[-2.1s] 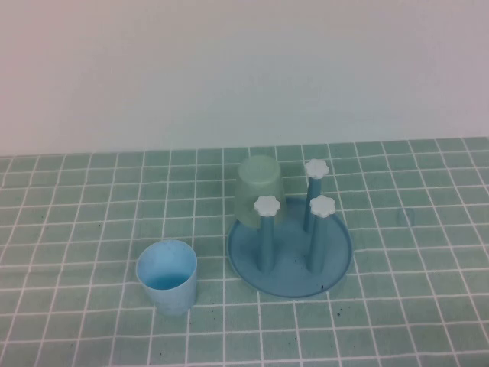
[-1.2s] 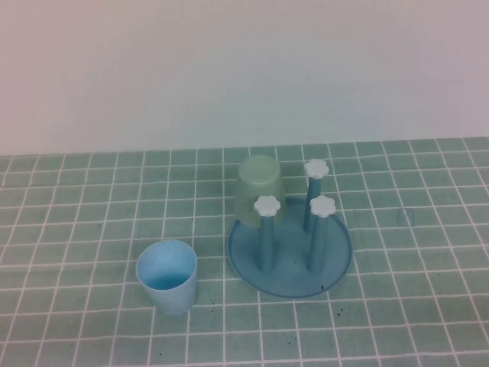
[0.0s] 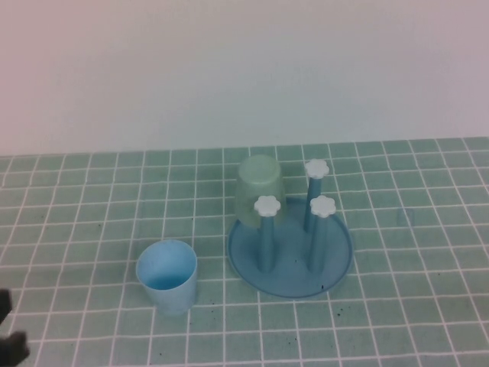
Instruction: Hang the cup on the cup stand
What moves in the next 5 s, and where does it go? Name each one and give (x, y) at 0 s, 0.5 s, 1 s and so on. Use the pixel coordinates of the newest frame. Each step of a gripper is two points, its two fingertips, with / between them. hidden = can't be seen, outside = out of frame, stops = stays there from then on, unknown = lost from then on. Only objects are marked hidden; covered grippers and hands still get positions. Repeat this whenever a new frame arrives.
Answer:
light blue cup: (168, 276) (168, 276) (168, 276) (166, 268) (189, 234) (342, 220) (463, 247) (487, 269) stops
robot's left gripper: (2, 296)/(4, 296) (76, 247)/(106, 243) (143, 249)/(170, 249) (153, 255)/(161, 256) (137, 186)/(138, 186) (311, 178)/(312, 178) (462, 240)/(463, 241) outside outside outside (458, 225)/(487, 236)

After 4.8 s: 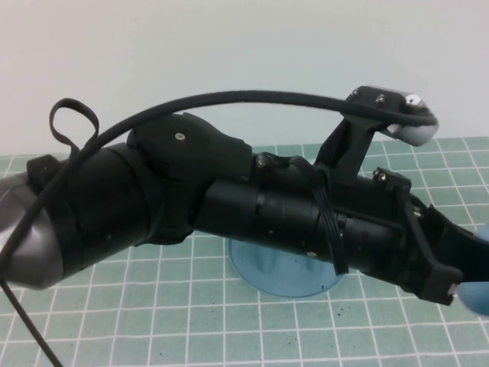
light blue cup: (487, 274) (487, 270) (487, 260) (487, 256) (487, 275) (459, 235) (455, 171) (428, 158) (449, 185) (472, 214) hidden
robot's left gripper: outside (438, 211)/(461, 223) outside outside outside (476, 222)/(477, 222) (464, 146)/(465, 146) (436, 131)/(436, 131) (438, 226)/(439, 226) (479, 225)/(480, 225) outside

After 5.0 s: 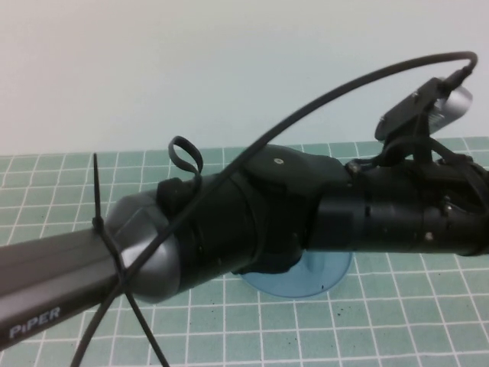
robot's left gripper: outside outside outside outside outside outside outside outside outside (222, 63)/(222, 63) outside
robot's right gripper: outside outside outside outside outside outside outside outside outside outside (476, 63)/outside

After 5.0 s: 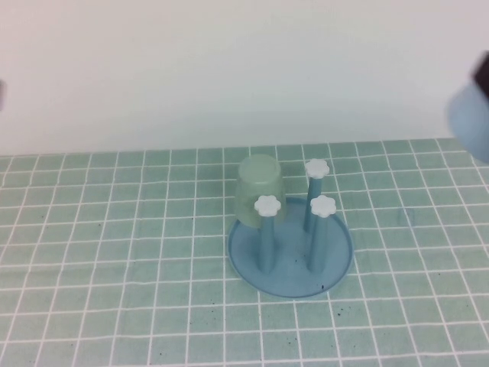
light blue cup: (481, 126) (364, 109) (323, 131) (316, 156) (317, 179) (320, 188) stops
robot's right gripper: (476, 63)/outside (329, 104)/(374, 87) (297, 128)/(336, 112) (287, 160)/(323, 144) (282, 167)/(322, 151) (352, 70)/(362, 67) outside outside outside outside outside

